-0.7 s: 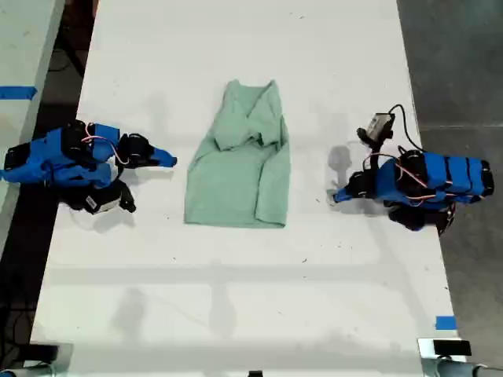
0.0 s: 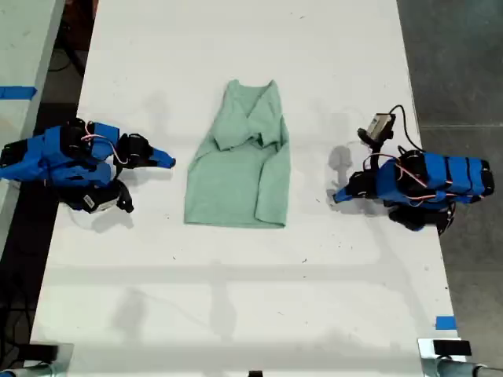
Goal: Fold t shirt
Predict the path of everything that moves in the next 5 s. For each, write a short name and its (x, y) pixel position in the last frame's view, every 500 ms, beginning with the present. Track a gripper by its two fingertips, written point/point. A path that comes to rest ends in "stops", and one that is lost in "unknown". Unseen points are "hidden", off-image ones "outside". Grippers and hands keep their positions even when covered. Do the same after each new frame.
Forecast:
robot's left gripper: (173, 166)/(173, 166) (196, 179)/(204, 180) (191, 185)/(202, 187) (193, 181)/(193, 181) (232, 187)/(232, 187) (254, 192)/(269, 194) (240, 168)/(241, 168) (181, 149)/(181, 149) (173, 175)/(173, 175) stops

